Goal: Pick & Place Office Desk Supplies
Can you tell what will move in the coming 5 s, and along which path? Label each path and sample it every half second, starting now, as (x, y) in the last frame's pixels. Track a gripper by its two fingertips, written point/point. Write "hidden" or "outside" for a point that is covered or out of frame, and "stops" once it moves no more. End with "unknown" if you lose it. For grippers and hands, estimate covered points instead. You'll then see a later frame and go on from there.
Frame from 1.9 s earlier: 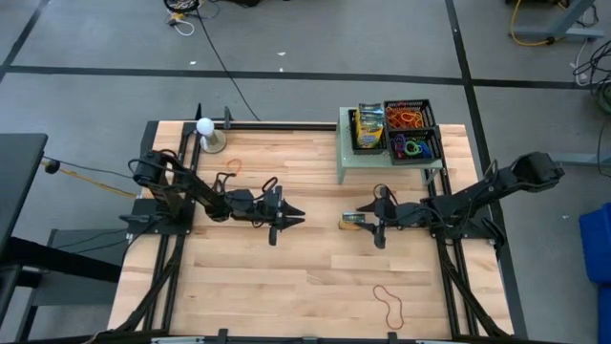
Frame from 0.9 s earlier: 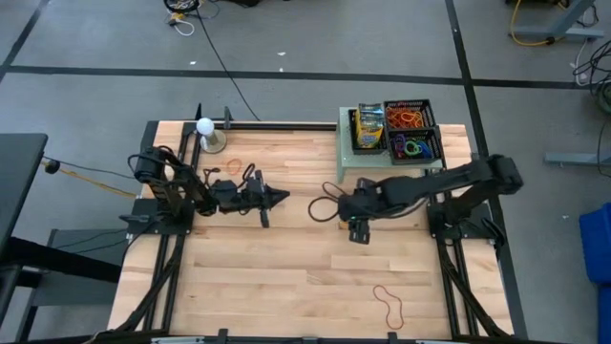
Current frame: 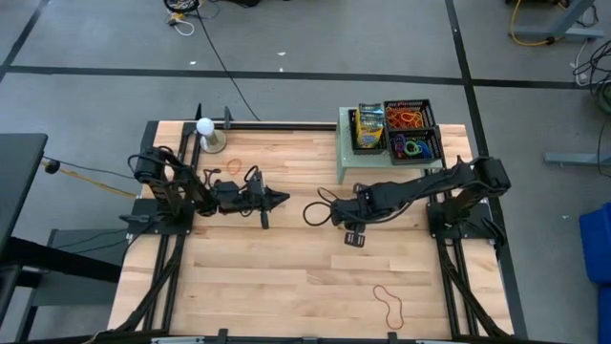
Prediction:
yellow battery pack: (351, 221) hidden hidden (364, 117) (364, 117) (364, 115) hidden hidden (368, 106) stops
robot's right gripper: (349, 222)/(350, 215) (351, 220)/(352, 216) (358, 159)/(359, 153) (372, 135)/(372, 129) (374, 137)/(374, 131) (372, 137)/(372, 130) (374, 133)/(374, 118) (369, 137)/(369, 132) (358, 175)/(358, 175) (344, 199)/(344, 198) (346, 202)/(346, 201)

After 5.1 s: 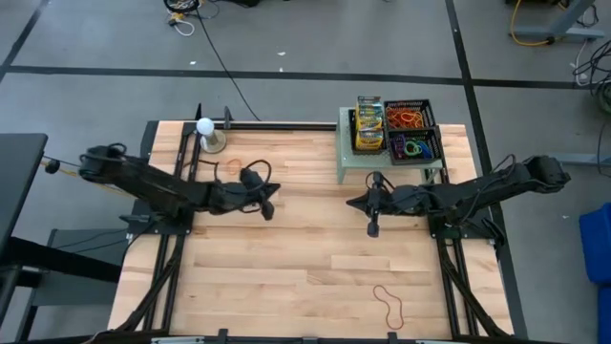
small orange rubber band: (234, 166) hidden hidden hidden hidden hidden hidden hidden hidden hidden (278, 204)
robot's left gripper: (281, 185)/(281, 186) (245, 181)/(248, 183) (239, 171)/(245, 175) (238, 174)/(244, 178) (242, 177)/(242, 177) (236, 173)/(240, 176) (238, 173)/(239, 175) (231, 177)/(233, 180) (235, 171)/(238, 175) (241, 178)/(241, 178) (275, 199)/(275, 199)

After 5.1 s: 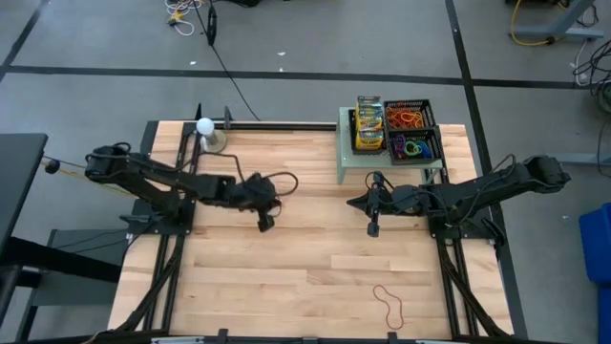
small orange rubber band: (278, 204) (302, 212) (308, 220) (314, 225) hidden hidden hidden hidden (411, 113) stops
robot's left gripper: (279, 202)/(279, 202) (302, 218)/(302, 218) (309, 227)/(309, 227) (314, 232)/(314, 232) (310, 226)/(309, 231) (297, 211)/(297, 216) (276, 189)/(277, 192) stops
robot's right gripper: (347, 203)/(347, 202) (344, 206)/(344, 205) (327, 224)/(327, 214) (313, 223)/(313, 215) (314, 220)/(314, 219) (320, 215)/(320, 215) (351, 205)/(351, 205) (415, 134)/(415, 133) (420, 103)/(421, 103) (416, 105)/(427, 99) (409, 105)/(427, 102)

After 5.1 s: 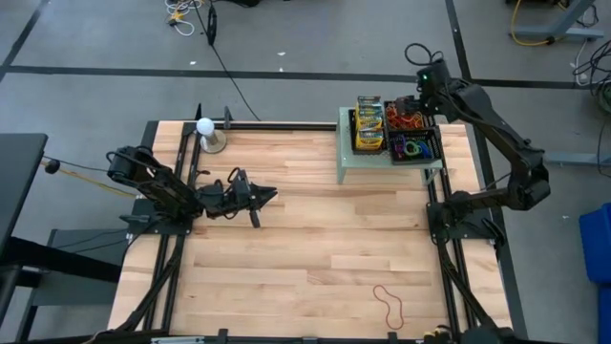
black hair tie: (219, 187) (219, 187) (219, 187) hidden hidden hidden (219, 187) hidden (287, 206) (309, 230) (316, 238)
robot's left gripper: (277, 189)/(278, 192) (277, 191)/(278, 194) (283, 192)/(284, 195) (267, 192)/(267, 192) (234, 192)/(236, 193) (216, 186)/(225, 188) (220, 185)/(227, 187) (235, 190)/(236, 191) (292, 206)/(292, 206) (313, 236)/(313, 236) (317, 239)/(316, 240)
robot's right gripper: (408, 105)/(426, 103) (403, 102)/(419, 103) (404, 134)/(404, 134) (379, 180)/(380, 179) (371, 202)/(371, 201) (371, 202)/(371, 202) (371, 203)/(371, 202) (371, 203)/(371, 202) (368, 204)/(368, 204) (337, 226)/(338, 216) (320, 238)/(319, 227)

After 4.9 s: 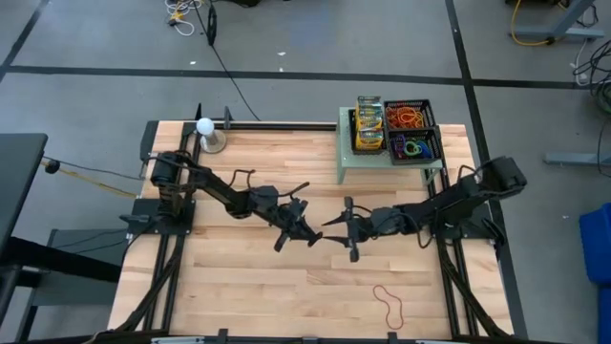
black hair tie: (315, 239) (321, 233) (327, 227) (357, 198) (387, 169) (411, 145) hidden (412, 147) stops
robot's left gripper: (317, 239)/(317, 239) (317, 238)/(316, 238) (307, 211)/(306, 218) (283, 199)/(284, 206) (283, 202)/(283, 209) (281, 194)/(283, 201) (280, 192)/(281, 195) (283, 195)/(283, 196) stops
robot's right gripper: (324, 237)/(323, 225) (318, 238)/(316, 231) (330, 227)/(330, 225) (396, 187)/(397, 185) (419, 141)/(420, 140) (427, 137)/(433, 133) (409, 151)/(417, 144) (385, 239)/(386, 239) (384, 294)/(386, 291) (383, 291)/(386, 286) (384, 288)/(385, 288)

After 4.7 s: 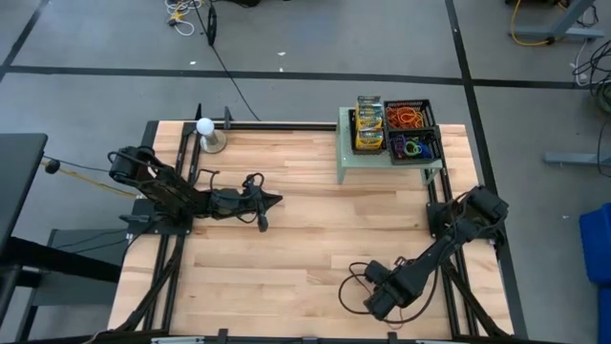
long red rubber band: (390, 306) hidden hidden (377, 182) (404, 96) (407, 104) (405, 114) stops
robot's left gripper: (282, 197)/(283, 198) (282, 198)/(283, 199) (282, 199)/(282, 200) (281, 200)/(281, 201) (281, 200)/(281, 201) (281, 198)/(282, 199) (280, 195)/(281, 195) (274, 189)/(274, 189) (257, 182)/(257, 182) (248, 179)/(248, 179) (245, 178)/(245, 179)
robot's right gripper: (383, 290)/(385, 287) (383, 283)/(383, 283) (375, 249)/(375, 249) (371, 179)/(371, 179) (417, 75)/(417, 75) (429, 84)/(429, 84) (417, 107)/(421, 105) (410, 101)/(419, 96) (372, 140)/(372, 139) (372, 175)/(372, 175) (388, 181)/(388, 181)

